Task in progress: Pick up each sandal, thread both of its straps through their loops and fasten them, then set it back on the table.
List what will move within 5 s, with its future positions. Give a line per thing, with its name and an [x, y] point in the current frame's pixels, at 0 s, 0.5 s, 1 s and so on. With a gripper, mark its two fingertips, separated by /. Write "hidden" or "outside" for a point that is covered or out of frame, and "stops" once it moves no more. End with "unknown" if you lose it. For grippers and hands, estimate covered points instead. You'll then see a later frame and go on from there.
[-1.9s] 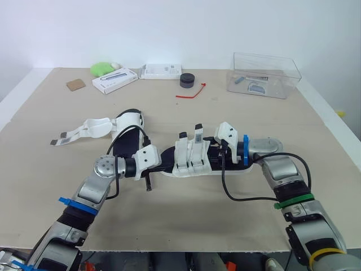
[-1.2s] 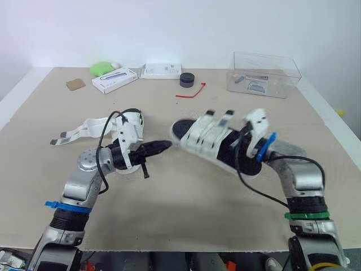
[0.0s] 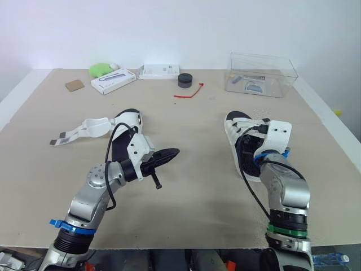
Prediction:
black sandal with white straps: [126, 139] [126, 139] [126, 139] [126, 139] [126, 138] [126, 138] [132, 146] [146, 163] [157, 173] [160, 175] [156, 173]
left gripper: [179, 150]/[179, 152] [175, 148]/[175, 151] [153, 135]/[168, 146] [136, 129]/[159, 139] [127, 126]/[154, 134] [132, 124]/[150, 129] [142, 139]/[146, 142] [154, 168]/[156, 173] [164, 181]/[166, 187] [167, 183]/[170, 189] [166, 180]/[169, 185]
right gripper: [263, 125]/[249, 130] [246, 139]/[219, 152] [195, 134]/[185, 155] [176, 128]/[173, 154] [176, 124]/[172, 149] [179, 121]/[174, 145] [186, 118]/[179, 141] [192, 119]/[185, 142] [193, 125]/[187, 148] [195, 125]/[189, 148] [206, 129]/[199, 150]

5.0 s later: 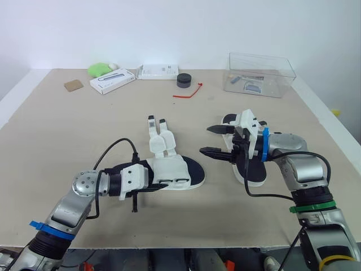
left gripper: [166, 180]/[169, 185] [157, 164]/[163, 174] [149, 148]/[158, 162] [143, 136]/[152, 151] [153, 133]/[146, 141] [159, 130]/[151, 142] [164, 122]/[158, 133] [163, 125]/[161, 129] [167, 126]/[165, 128] [169, 140]/[169, 142] [166, 143]/[165, 146]
right gripper: [206, 129]/[199, 150] [200, 143]/[195, 159] [193, 158]/[191, 168] [188, 170]/[188, 175] stops

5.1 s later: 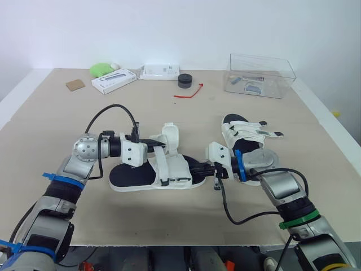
left gripper: [166, 144]/[165, 147] [162, 148]/[161, 151] [149, 155]/[148, 158] [165, 160]/[164, 163] [166, 158]/[164, 167] [162, 155]/[159, 170] [158, 151]/[154, 174] [165, 156]/[158, 170] [173, 163]/[164, 165] [179, 167]/[171, 162] [177, 158]/[173, 158]

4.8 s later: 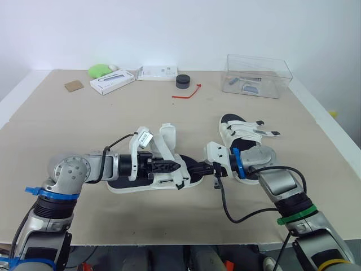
left gripper: [180, 165]/[175, 164] [172, 148]/[170, 150] [169, 155]/[167, 156] [166, 154]/[164, 155] [167, 157]/[165, 158] [168, 160]/[166, 161] [170, 165]/[168, 166] [172, 169]/[170, 170] [174, 174]/[172, 174] [174, 167]/[172, 168] [174, 161]/[172, 162]

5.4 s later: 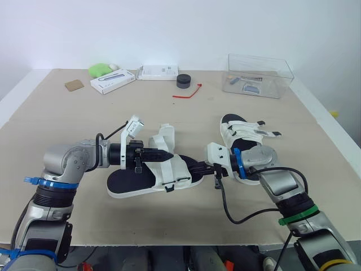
black sandal with white straps: [155, 175] [154, 176] [154, 176] [150, 175] [148, 175] [147, 176] [147, 175] [146, 174] [145, 178] [144, 182] [144, 183]
left gripper: [174, 155]/[171, 156] [173, 170]/[171, 169] [172, 184]/[170, 183] [160, 185]/[158, 173] [140, 202]/[140, 185] [145, 212]/[141, 195] [160, 208]/[153, 192] [161, 201]/[156, 195] [158, 208]/[156, 207] [157, 222]/[155, 221] [158, 226]/[156, 224]

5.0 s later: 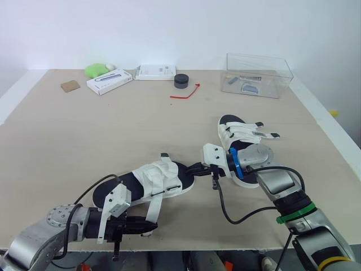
black sandal with white straps: [144, 183] [146, 173] stops
left gripper: [158, 226]/[156, 224] [146, 196]/[145, 194] [150, 196]/[149, 194] [154, 208]/[153, 206] [156, 222]/[151, 204] [149, 214]/[146, 192] [138, 199]/[140, 178] [134, 192]/[140, 172] [152, 210]/[161, 195] [155, 211]/[160, 203] [156, 211]/[160, 208]

